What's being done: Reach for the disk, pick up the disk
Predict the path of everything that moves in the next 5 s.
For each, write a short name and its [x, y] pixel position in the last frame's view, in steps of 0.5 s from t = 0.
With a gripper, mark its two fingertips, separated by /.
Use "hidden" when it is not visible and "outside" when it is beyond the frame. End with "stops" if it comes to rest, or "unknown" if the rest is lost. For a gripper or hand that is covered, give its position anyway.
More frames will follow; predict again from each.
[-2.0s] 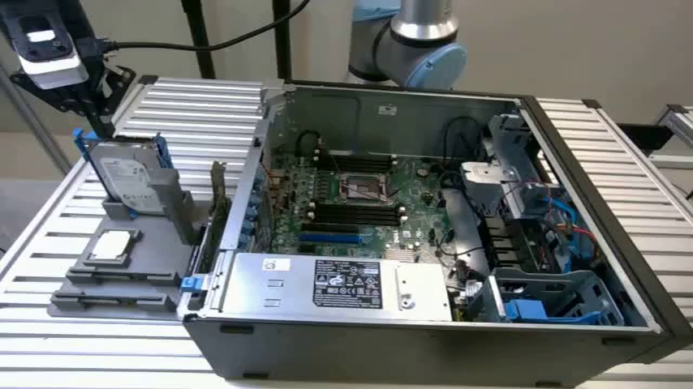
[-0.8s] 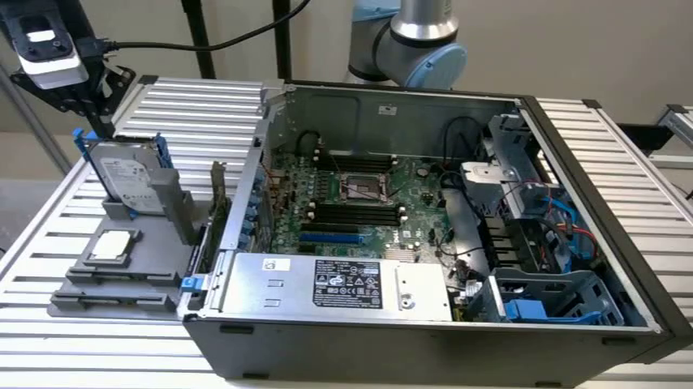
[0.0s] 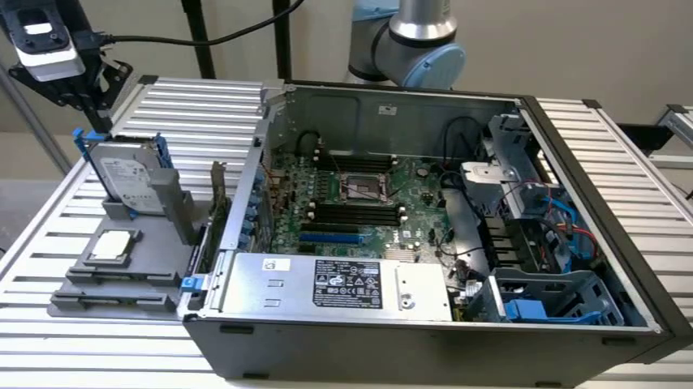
gripper: [60, 117]/[60, 117] [49, 116]/[48, 116] [46, 116]/[45, 116] [45, 116]/[44, 116] stops

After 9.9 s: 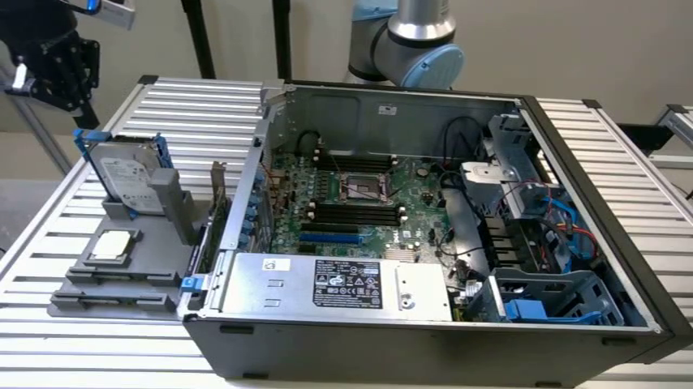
gripper: [45, 116]/[44, 116] [48, 116]/[48, 116] [50, 110]/[47, 123] [52, 104]/[46, 129] [55, 107]/[49, 136] [59, 113]/[53, 142] [61, 119]/[56, 148] [64, 125]/[59, 153] [66, 130]/[61, 158] [69, 135]/[64, 163] [70, 135]/[65, 163]

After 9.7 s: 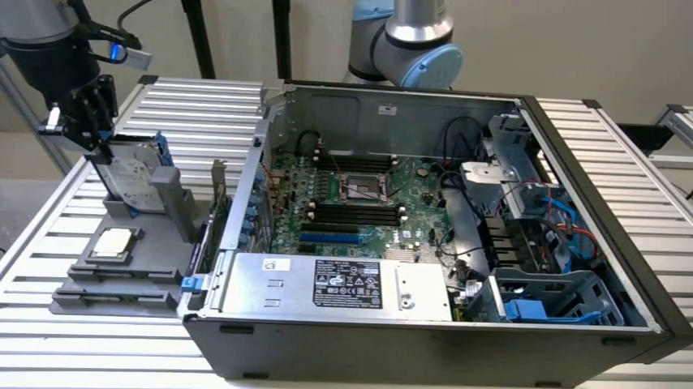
hard disk in blue caddy: [136, 173] [136, 174] [135, 175] [134, 176] [134, 176] [134, 175] [134, 175] [134, 174] [132, 168] [129, 158] [126, 145]
gripper: [66, 140]/[64, 157] [66, 142]/[64, 157] [65, 145]/[63, 160] [65, 146]/[63, 161] [65, 146]/[63, 160] [65, 145]/[63, 160] [65, 146]/[63, 160] [64, 143]/[61, 158] [60, 133]/[57, 148] [55, 119]/[52, 134] [51, 103]/[48, 119]

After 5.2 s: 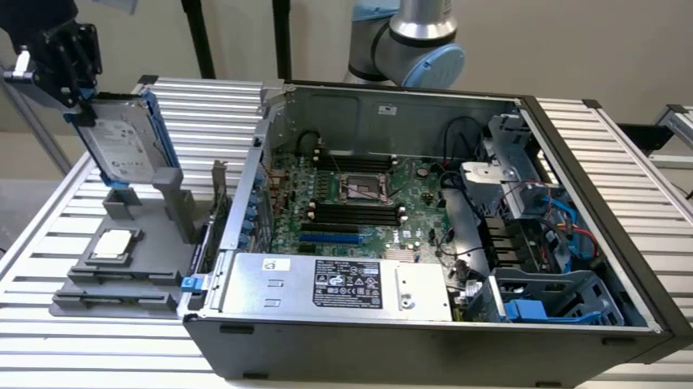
hard disk in blue caddy: [125, 139] [126, 128] [131, 113] [137, 97] [148, 84] [161, 73] [174, 65] [191, 63] [210, 64] [229, 67] [249, 71]
gripper: [49, 97]/[46, 112] [49, 79]/[46, 95] [57, 60]/[54, 76] [68, 40]/[66, 56] [85, 22]/[84, 38] [106, 9]/[105, 25] outside/[128, 15] outside/[153, 11] outside/[182, 13] [208, 2]/[210, 19] [235, 8]/[239, 24]

